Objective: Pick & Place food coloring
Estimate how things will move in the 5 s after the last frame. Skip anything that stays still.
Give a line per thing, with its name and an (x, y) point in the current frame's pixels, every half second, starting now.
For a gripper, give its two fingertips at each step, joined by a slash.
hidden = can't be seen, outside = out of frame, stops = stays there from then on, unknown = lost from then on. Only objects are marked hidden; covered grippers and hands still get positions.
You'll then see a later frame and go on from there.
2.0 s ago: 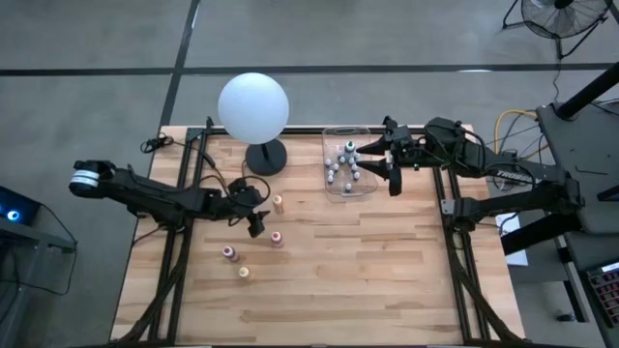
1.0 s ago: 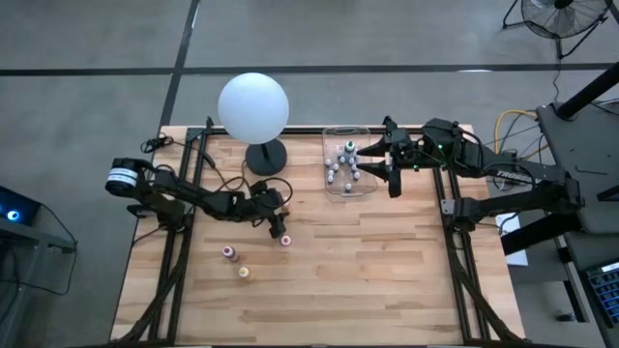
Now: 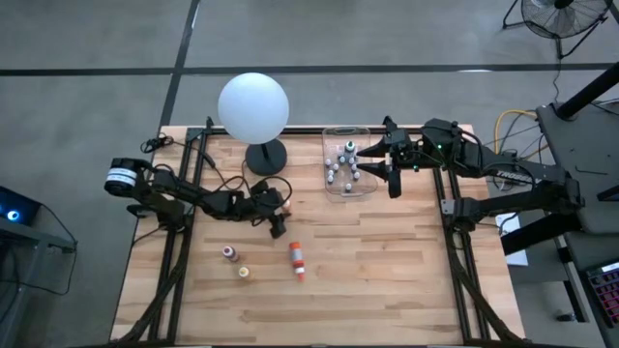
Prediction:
yellow food coloring bottle: (285, 206) (286, 206) (297, 203) (307, 193) (311, 195) (306, 207) (305, 208) (304, 207) (304, 206) (307, 202) (316, 191)
robot's left gripper: (288, 202)/(293, 212) (290, 204)/(293, 210) (300, 201)/(301, 205) (308, 190)/(310, 195) (311, 189)/(313, 194) (308, 202)/(309, 208) (305, 203)/(306, 208) (305, 203)/(306, 209) (305, 203)/(306, 209) (305, 202)/(307, 211) (301, 192)/(305, 207)
robot's right gripper: (356, 165)/(356, 156) (356, 165)/(356, 156) (356, 166)/(356, 155) (357, 171)/(356, 153) (346, 189)/(342, 170) (312, 210)/(307, 191) (305, 218)/(300, 200) (302, 213)/(299, 198) (301, 210)/(299, 202) (301, 210)/(300, 202) (309, 203)/(308, 195)

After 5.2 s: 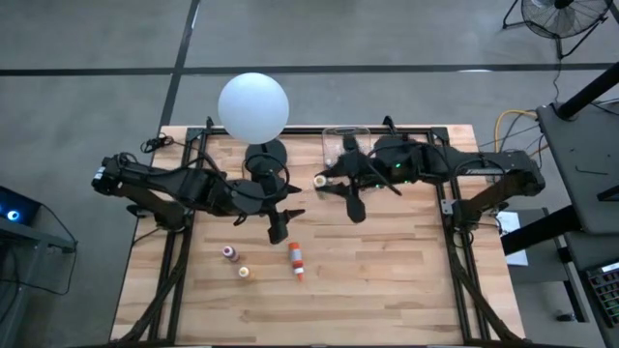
yellow food coloring bottle: (320, 186) (327, 159) (335, 133) (341, 116) (345, 133) (349, 151) (345, 157) (342, 160) (339, 151) (337, 141) (331, 139)
robot's left gripper: (296, 188)/(301, 205) (291, 186)/(296, 202) (290, 182)/(296, 198) (290, 180)/(295, 196) (286, 174)/(292, 190) stops
robot's right gripper: (316, 188)/(316, 180) (337, 140)/(339, 133) (342, 111)/(346, 105) (335, 112)/(339, 107) (337, 129)/(341, 126) (346, 147)/(351, 144) (340, 154)/(344, 152) (337, 157)/(342, 155) (337, 150)/(342, 147) (335, 131)/(340, 128) (323, 132)/(327, 129)

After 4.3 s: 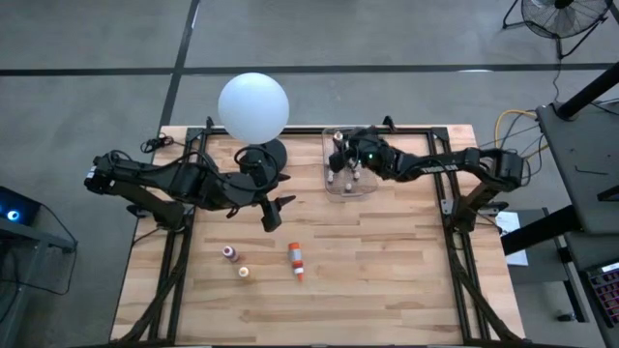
robot's left gripper: (285, 175)/(291, 191) (285, 176)/(291, 191) (285, 176)/(291, 191) (285, 176)/(291, 191) (285, 175)/(291, 191) (285, 175)/(291, 191) (282, 171)/(289, 186) (293, 184)/(293, 202) (297, 212)/(291, 226) (301, 228)/(291, 237) (299, 237)/(291, 243)
robot's right gripper: (333, 139)/(338, 136) (328, 131)/(332, 128) (323, 135)/(327, 132) (322, 138)/(327, 134) (323, 137)/(329, 133) (324, 128)/(329, 124) (340, 131)/(344, 123) (360, 166)/(360, 158) (361, 183)/(360, 176) stops

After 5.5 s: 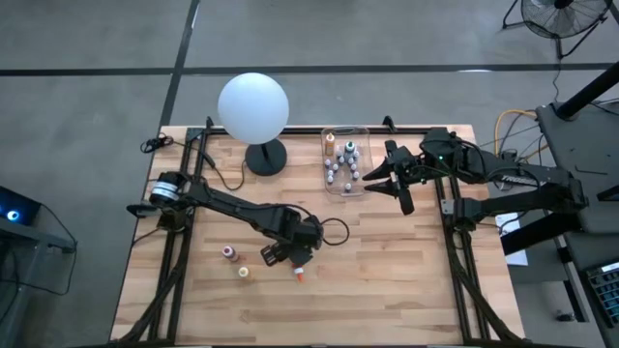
red food coloring bottle: (296, 260) (296, 260) (296, 260) (296, 260) (305, 260) (328, 254) (352, 230) (365, 215) (374, 204) stops
robot's left gripper: (306, 243)/(293, 251) (300, 248)/(286, 254) (304, 248)/(291, 255) (301, 251)/(289, 256) (303, 253)/(299, 256) (325, 248)/(322, 253) (343, 226)/(343, 232) (354, 211)/(355, 217) (366, 200)/(367, 207) (368, 197)/(370, 203) (369, 196)/(370, 202)
robot's right gripper: (364, 188)/(363, 180) (364, 188)/(363, 181) (364, 188)/(362, 181) (363, 188)/(362, 180) (363, 187)/(362, 180) (367, 175)/(366, 168) (387, 148)/(387, 139) (397, 130)/(399, 120) (394, 157)/(392, 136) (404, 184)/(393, 161) (386, 192)/(378, 170)

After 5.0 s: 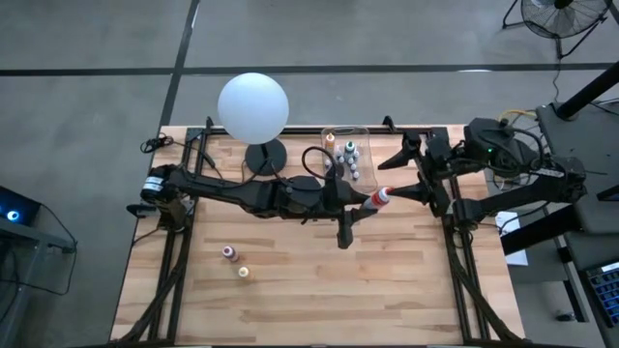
red food coloring bottle: (376, 200) (378, 196) (378, 196) (378, 196) (379, 194) (383, 193) (388, 188) (401, 169) (383, 153) (377, 144) (369, 139)
robot's left gripper: (369, 196)/(370, 202) (369, 192)/(370, 199) (369, 192)/(370, 199) (369, 192)/(370, 199) (369, 192)/(370, 198) (369, 190)/(370, 198) (363, 182)/(367, 199) (358, 182)/(362, 199) (362, 202)/(360, 221) (354, 210)/(348, 229) (349, 196)/(348, 215)
robot's right gripper: (386, 192)/(378, 170) (380, 204)/(371, 183) (373, 207)/(366, 187) (375, 206)/(368, 187) (374, 203)/(369, 190) (373, 201)/(370, 192) (385, 199)/(382, 190) (396, 179)/(395, 171) (376, 155)/(379, 148) (372, 146)/(375, 140) (362, 140)/(365, 135)

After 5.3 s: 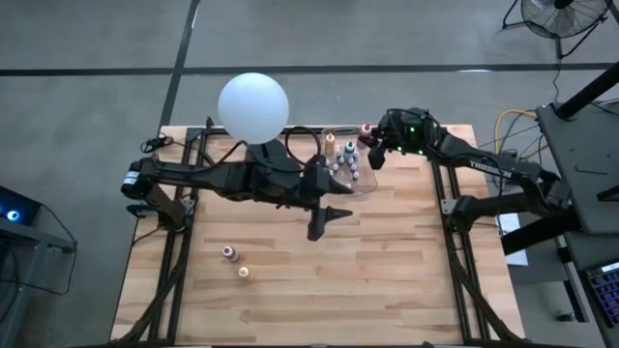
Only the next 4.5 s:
robot's left gripper: (346, 187)/(346, 205) (342, 174)/(345, 191) stops
robot's right gripper: (359, 138)/(362, 133) (356, 135)/(359, 131) (361, 151)/(363, 147) (359, 148)/(362, 144) (353, 147)/(356, 143) (354, 136)/(356, 133) (352, 142)/(355, 138) (354, 138)/(357, 133) stops

